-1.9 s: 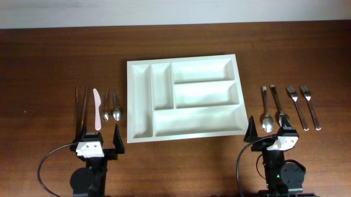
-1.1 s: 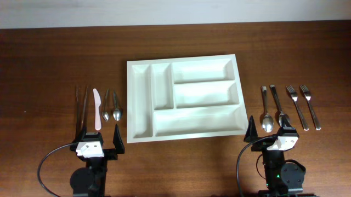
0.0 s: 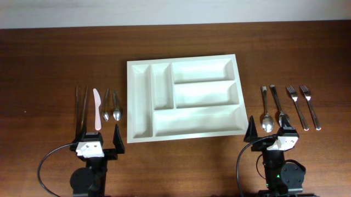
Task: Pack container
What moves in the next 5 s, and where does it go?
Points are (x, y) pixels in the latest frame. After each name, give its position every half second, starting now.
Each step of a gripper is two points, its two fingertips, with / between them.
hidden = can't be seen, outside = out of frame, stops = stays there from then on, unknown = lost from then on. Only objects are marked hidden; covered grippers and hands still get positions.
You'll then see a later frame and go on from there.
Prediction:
large metal spoon: (267, 111) (267, 111) (267, 111) (267, 111) (267, 111) (267, 111) (267, 111) (269, 109) (265, 93) (219, 85) (205, 89)
robot's right gripper: (252, 117)/(282, 117) (252, 117)/(281, 117) (261, 105)/(294, 106) (274, 78)/(307, 77) (265, 92)/(286, 91) (257, 108)/(276, 108) (257, 113)/(272, 114) (268, 114)/(268, 114) (269, 86)/(270, 86) (217, 85)/(217, 85) (209, 89)/(209, 89)

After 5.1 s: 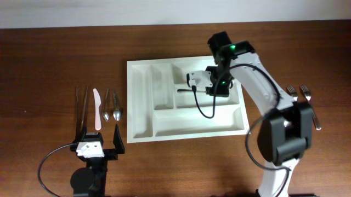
large metal spoon: (204, 91) (205, 98) stops
large metal spoon: (280, 109) (280, 109) hidden (280, 109) (280, 109) (280, 109) (280, 109) (275, 97) (262, 67) (214, 65) (207, 90)
robot's right gripper: (208, 93)/(208, 93) (205, 100)/(205, 89) (243, 73)/(264, 58) (290, 73)/(316, 71) (286, 87)/(304, 86) (280, 103)/(293, 102) (275, 107)/(286, 105) (279, 108)/(280, 108) (277, 68)/(277, 68) (215, 67)/(215, 67) (208, 91)/(208, 90)

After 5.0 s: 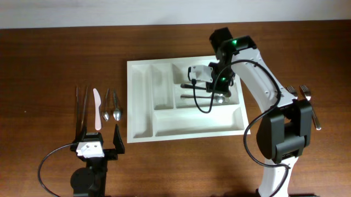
large metal spoon: (207, 90) (206, 99) stops
metal fork: (298, 107) (298, 107) (298, 107) (298, 107) (298, 107) (298, 107) (298, 107) (297, 107) (294, 107) (291, 105) (274, 64)
robot's right gripper: (208, 91)/(208, 90) (206, 98)/(207, 91) (214, 82)/(228, 63) (271, 66)/(296, 58) (287, 89)/(309, 85) (282, 106)/(302, 102) (289, 104)/(303, 102) (289, 104)/(300, 102) (293, 103)/(294, 103) (290, 102)/(290, 102) (275, 55)/(275, 55)

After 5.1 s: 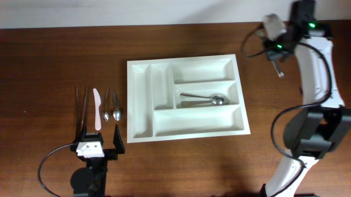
metal fork: (270, 54) (211, 53) (205, 68) (203, 75) (202, 79) stops
metal fork: (310, 107) (310, 107) (310, 107) (310, 107) (310, 107) (310, 107) (310, 107) (310, 107) (304, 106) (285, 60) (208, 59)
robot's right gripper: (264, 48)/(264, 48) (208, 52)/(208, 52) (201, 68)/(201, 68) (200, 74)/(201, 63) (239, 60)/(249, 48) (313, 79)/(331, 76) (308, 94)/(324, 93) (303, 102)/(312, 102) (304, 100)/(304, 100) (283, 54)/(283, 54) (205, 59)/(206, 58)

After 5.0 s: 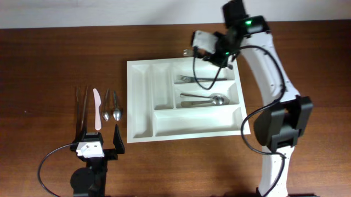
metal fork: (208, 59) (205, 71) (202, 78) stops
robot's left gripper: (87, 127)/(116, 125) (87, 127)/(116, 125) (87, 127)/(116, 125) (87, 127)/(116, 125) (87, 127)/(116, 125) (86, 128)/(116, 126) (70, 116)/(105, 113) (85, 108)/(114, 107) (97, 101)/(114, 101) (100, 102)/(112, 102) (104, 108)/(113, 108)
robot's right gripper: (205, 59)/(206, 58) (200, 71)/(200, 71) (200, 72)/(210, 52) (290, 34)/(328, 27) (299, 33)/(337, 30) stops

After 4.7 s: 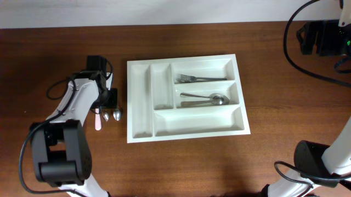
small metal teaspoon: (106, 106) (107, 106) (105, 106) (95, 77) (133, 73) (145, 74) (146, 75) (146, 75) (156, 82) (162, 87) (163, 89)
robot's left gripper: (101, 105)/(113, 105) (105, 111)/(114, 111) (105, 112)/(105, 112) (98, 80)/(98, 80) (135, 77)/(135, 77) (147, 79)/(147, 79) (147, 79)/(147, 79) (147, 79)/(147, 79) (159, 86)/(159, 86) (154, 90)/(163, 90) (119, 82)/(130, 81)

